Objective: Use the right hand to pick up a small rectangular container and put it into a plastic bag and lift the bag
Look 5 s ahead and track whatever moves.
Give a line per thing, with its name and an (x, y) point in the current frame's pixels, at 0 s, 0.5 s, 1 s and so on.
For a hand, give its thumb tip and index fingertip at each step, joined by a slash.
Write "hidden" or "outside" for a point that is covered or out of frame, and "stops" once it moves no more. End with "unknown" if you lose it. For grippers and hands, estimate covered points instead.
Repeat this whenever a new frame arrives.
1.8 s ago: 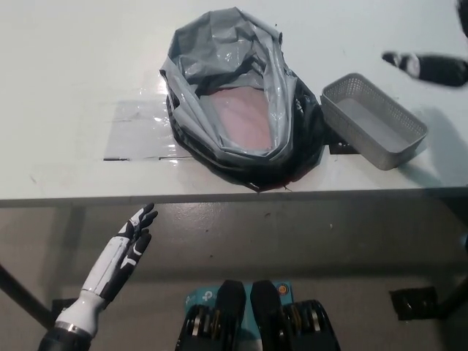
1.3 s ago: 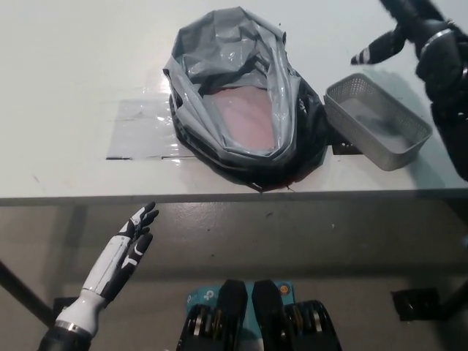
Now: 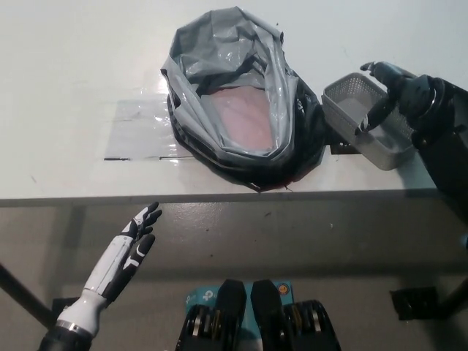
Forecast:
gray rectangular plastic basket: (374, 121) (373, 121) (367, 118) (358, 113) (364, 46) (332, 4) (265, 14) (217, 49) (219, 86) (223, 101) (232, 103)
left robot hand: (154, 235)/(158, 203) (154, 235)/(157, 202) (152, 235)/(156, 203) (151, 238)/(156, 205) (150, 247)/(154, 214) (151, 253)/(155, 220) (155, 252)/(160, 218) (157, 248)/(163, 215) (158, 246)/(164, 212) stops
right robot hand: (355, 134)/(361, 68) (356, 144)/(368, 83) (349, 129)/(362, 87) (338, 101)/(358, 97) (345, 35)/(364, 35) outside outside (189, 30)/(216, 18) (193, 78)/(220, 44) (188, 102)/(216, 46) (182, 87)/(213, 25)

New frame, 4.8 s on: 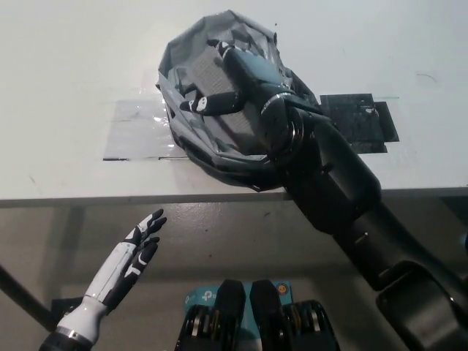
gray rectangular plastic basket: (231, 102) (233, 103) (233, 103) (235, 103) (239, 104) (237, 106) (233, 104) (221, 103) (189, 60) (154, 9) hidden
black and gray plastic bag: (240, 103) (240, 103) (240, 103) (241, 103) (242, 104) (242, 105) (237, 102) (213, 87) (183, 41) (162, 13) (173, 46)
left robot hand: (156, 243)/(162, 209) (154, 246)/(160, 212) (155, 250)/(159, 216) (158, 249)/(159, 216) (159, 250)/(159, 216) (159, 254)/(159, 218) (160, 261)/(159, 222) (159, 267)/(158, 227) (159, 275)/(158, 235) (160, 281)/(158, 239) (162, 284)/(162, 242)
right robot hand: (181, 107)/(208, 42) (184, 59)/(222, 0) (226, 52)/(265, 0) (251, 76)/(288, 17) (261, 99)/(295, 60) (276, 98)/(301, 80) (273, 83)/(296, 75) (252, 35)/(276, 27) (241, 0)/(266, 0) outside outside

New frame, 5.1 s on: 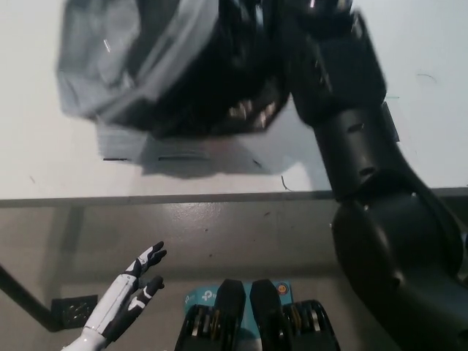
gray rectangular plastic basket: hidden (201, 115) (196, 107) (204, 103) stops
black and gray plastic bag: (175, 53) (193, 96) (192, 83) (197, 78) stops
left robot hand: (162, 284)/(162, 242) (164, 280)/(163, 241) (164, 276)/(163, 238) (163, 275)/(164, 238) (163, 270)/(164, 234) (162, 250)/(166, 216) (162, 228)/(166, 195) (161, 220)/(165, 187) (159, 223)/(164, 190) (154, 226)/(159, 190) (154, 230)/(159, 195)
right robot hand: outside (198, 36)/(223, 28) (181, 38)/(229, 3) outside outside (282, 1)/(340, 0) (364, 155)/(417, 68) (360, 237)/(406, 142) (328, 265)/(368, 181) (323, 277)/(361, 192) (319, 282)/(355, 195)

